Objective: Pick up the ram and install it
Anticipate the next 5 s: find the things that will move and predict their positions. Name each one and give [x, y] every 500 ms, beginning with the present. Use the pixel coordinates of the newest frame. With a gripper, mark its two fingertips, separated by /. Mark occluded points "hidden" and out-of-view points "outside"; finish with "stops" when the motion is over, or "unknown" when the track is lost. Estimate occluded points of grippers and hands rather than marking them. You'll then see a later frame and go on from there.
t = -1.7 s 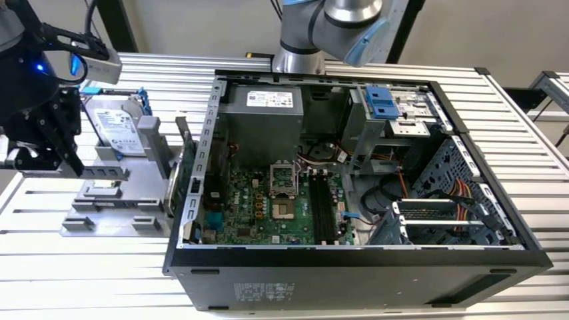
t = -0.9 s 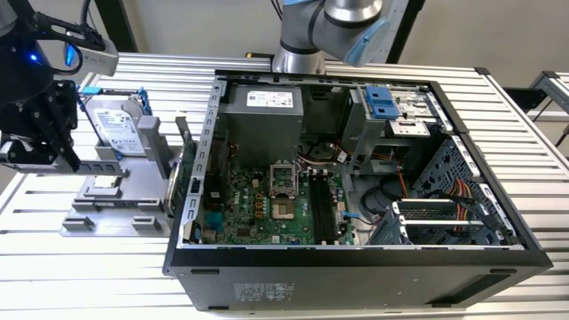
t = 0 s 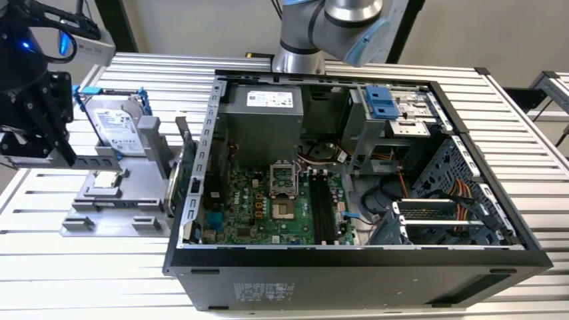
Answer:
RAM stick: [66, 162] [63, 158] [60, 154] [58, 151] [56, 148] [54, 144] [52, 140] stops
gripper: [67, 162]/[67, 162] [64, 158]/[64, 158] [61, 154]/[61, 154] [59, 150]/[59, 150] [58, 147]/[58, 147] [57, 144]/[57, 144] [55, 140]/[55, 140] [52, 137]/[52, 137] stops

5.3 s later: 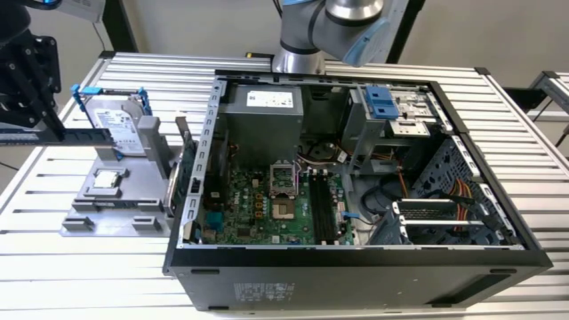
RAM stick: [53, 137] [60, 137] [69, 137] [78, 137] [87, 137] [96, 137] [105, 138] [114, 138] [120, 138] [126, 138] [132, 138]
gripper: [55, 136]/[55, 136] [63, 136]/[63, 136] [72, 136]/[72, 136] [82, 137]/[82, 137] [93, 137]/[93, 137] [103, 137]/[103, 137] [112, 137]/[112, 137] [120, 137]/[120, 137] [127, 137]/[127, 137] [134, 137]/[134, 137] [140, 138]/[140, 138]

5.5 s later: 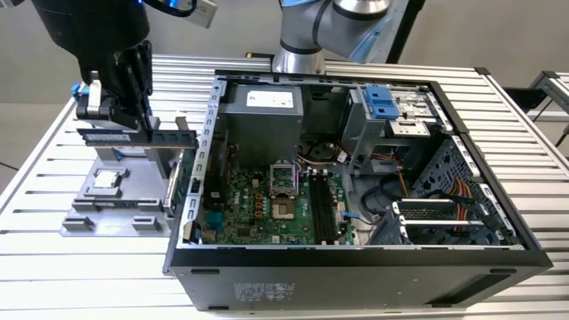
RAM stick: [138, 138] [145, 138] [152, 138] [160, 138] [169, 139] [179, 139] [189, 139] [200, 139] [210, 139] [221, 139] [231, 139]
gripper: [144, 138]/[144, 138] [150, 138]/[150, 138] [158, 138]/[158, 138] [166, 138]/[166, 138] [176, 138]/[176, 138] [185, 138]/[185, 138] [196, 138]/[196, 138] [206, 138]/[206, 138] [216, 139]/[216, 139] [226, 139]/[226, 139] [236, 139]/[236, 139]

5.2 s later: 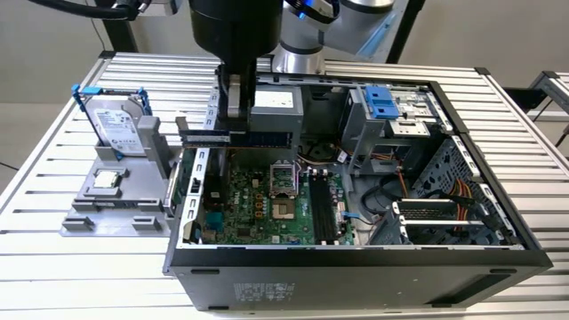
RAM stick: [236, 140] [245, 140] [254, 140] [263, 140] [273, 140] [281, 140] [290, 140] [297, 140] [304, 140] [308, 140] [313, 140]
gripper: [240, 139]/[240, 139] [250, 139]/[250, 139] [260, 139]/[260, 139] [269, 139]/[269, 139] [278, 140]/[278, 140] [286, 140]/[286, 140] [295, 140]/[295, 140] [303, 140]/[303, 140] [307, 140]/[307, 140] [311, 140]/[311, 140] [315, 140]/[315, 140]

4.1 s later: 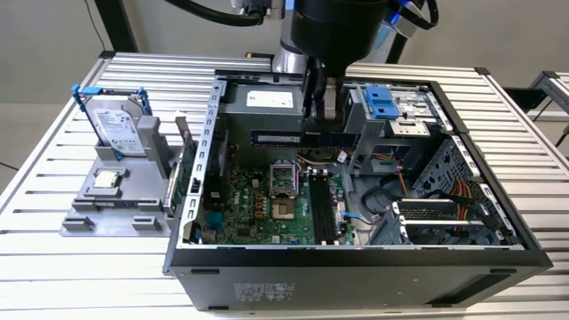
RAM stick: [305, 140] [309, 140] [313, 140] [317, 140] [322, 140] [325, 140] [329, 139] [332, 138] [333, 137] [335, 133] [336, 130]
gripper: [308, 140]/[308, 140] [312, 140]/[312, 140] [316, 140]/[316, 140] [321, 140]/[321, 140] [325, 140]/[325, 140] [328, 140]/[328, 140] [332, 140]/[332, 140] [335, 140]/[335, 140] [337, 138]/[337, 138] [338, 135]/[338, 135] [339, 131]/[339, 131]

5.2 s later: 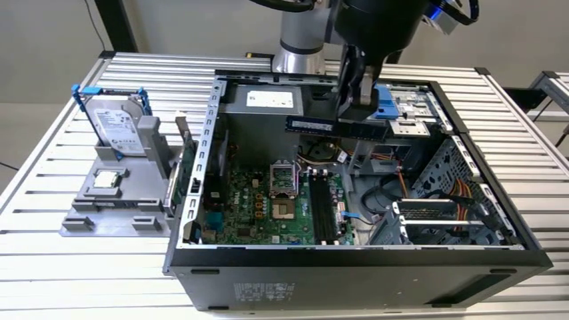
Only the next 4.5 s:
RAM stick: [337, 128] [339, 125] [342, 123] [344, 121] [345, 119] [346, 118] [347, 118] stops
gripper: [339, 129]/[339, 129] [341, 126]/[341, 126] [344, 124]/[344, 124] [346, 122]/[346, 122] [347, 120]/[347, 120] [348, 119]/[348, 119] [349, 119]/[349, 119] stops

